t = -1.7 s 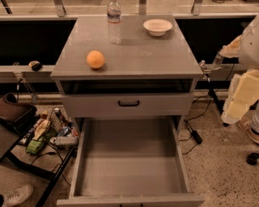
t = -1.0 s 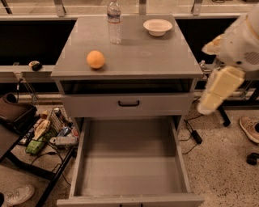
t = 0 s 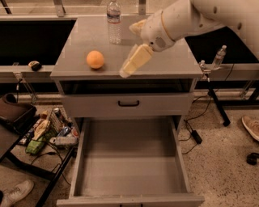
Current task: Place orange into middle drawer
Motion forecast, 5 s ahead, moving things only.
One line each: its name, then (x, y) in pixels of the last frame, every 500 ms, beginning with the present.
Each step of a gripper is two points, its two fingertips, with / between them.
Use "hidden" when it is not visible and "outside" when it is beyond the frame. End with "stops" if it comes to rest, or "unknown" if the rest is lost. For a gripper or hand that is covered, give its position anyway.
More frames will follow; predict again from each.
orange: (96, 59) (96, 59) (96, 59) (96, 59) (96, 59) (96, 59) (96, 59) (95, 59) (94, 58) (93, 57) (97, 54)
robot gripper with yellow fingers: (123, 74)/(130, 28) (111, 71)/(117, 24) (100, 70)/(110, 26) (91, 69)/(104, 30) (87, 70)/(106, 37) (88, 69)/(107, 39) (88, 68)/(103, 43) (86, 66)/(95, 50) (86, 65)/(91, 52) (85, 64)/(91, 51) (89, 61)/(95, 47)

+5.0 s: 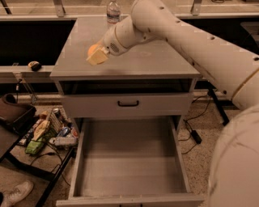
orange: (97, 54) (110, 60) (128, 96) (135, 120) (136, 132) (134, 138) (133, 144) (130, 151) (128, 154) (129, 154) (130, 157)
robot gripper with yellow fingers: (89, 61)/(95, 47) (100, 70)/(108, 53) (118, 106)/(126, 89) (127, 128)/(133, 114) (129, 139)/(135, 126) (128, 145)/(133, 132) (127, 151)/(132, 137) (125, 158)/(129, 145) (123, 160)/(128, 147) (124, 160)/(129, 147) (123, 164)/(130, 146)

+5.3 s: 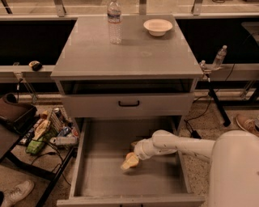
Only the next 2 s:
robot gripper with yellow fingers: (123, 168)/(132, 144) (121, 168)/(133, 141) (127, 170)/(137, 139) (137, 172)/(143, 137) (146, 175)/(148, 135)

